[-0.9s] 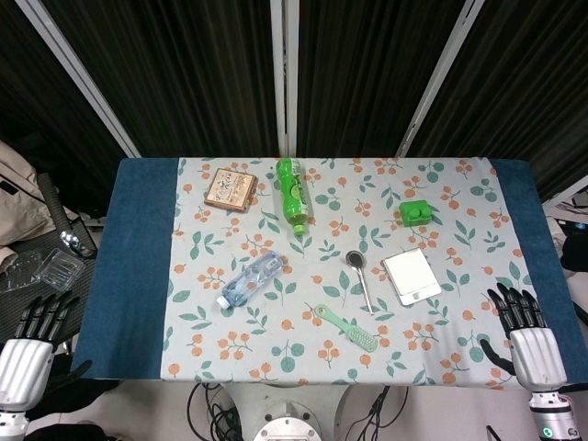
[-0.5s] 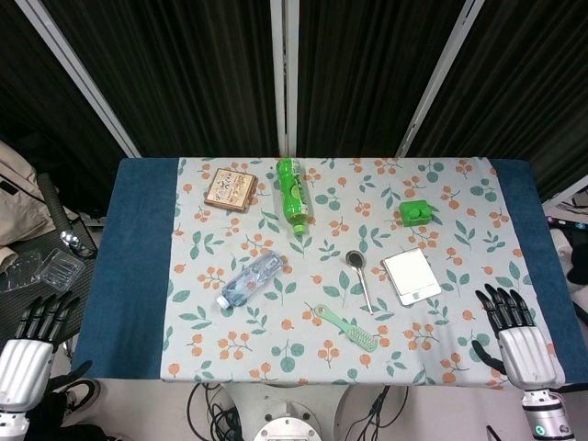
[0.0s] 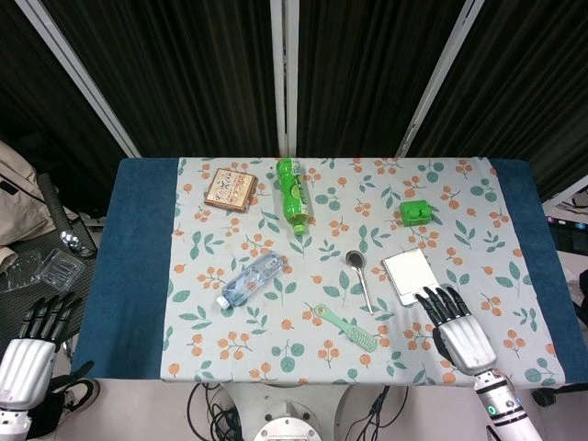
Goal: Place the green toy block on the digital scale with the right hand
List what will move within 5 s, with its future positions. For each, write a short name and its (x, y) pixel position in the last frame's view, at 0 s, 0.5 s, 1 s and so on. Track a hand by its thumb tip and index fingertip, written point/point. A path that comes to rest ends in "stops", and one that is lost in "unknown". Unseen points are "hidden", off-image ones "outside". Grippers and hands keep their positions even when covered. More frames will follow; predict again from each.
green toy block: (415, 213) (415, 213) (415, 213) (415, 213) (415, 213) (415, 213) (415, 213) (415, 213) (415, 213) (415, 212) (400, 220)
left robot hand: (93, 362)/(81, 299) (90, 364)/(76, 300) (90, 364)/(76, 301) (90, 364)/(76, 301) (89, 363)/(76, 300) (88, 363)/(75, 299) (86, 364)/(73, 300) (78, 366)/(63, 302) (70, 367)/(53, 304) (69, 367)/(51, 303) (81, 364)/(66, 300)
right robot hand: (435, 329)/(415, 295) (417, 333)/(395, 298) (417, 332)/(396, 297) (417, 332)/(396, 297) (422, 323)/(401, 288) (433, 293)/(420, 254) (436, 248)/(433, 203) (427, 228)/(424, 189) (417, 224)/(411, 192) (415, 222)/(410, 195) (404, 232)/(393, 205)

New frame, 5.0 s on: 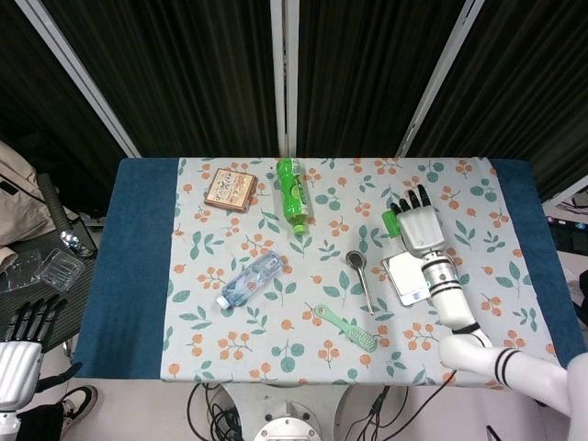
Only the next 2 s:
green toy block: (400, 220) (429, 268) (423, 271) stops
right robot hand: (404, 232)/(393, 205) (433, 278)/(422, 252) (427, 281)/(411, 245) (440, 291)/(425, 245) (466, 303)/(457, 249)

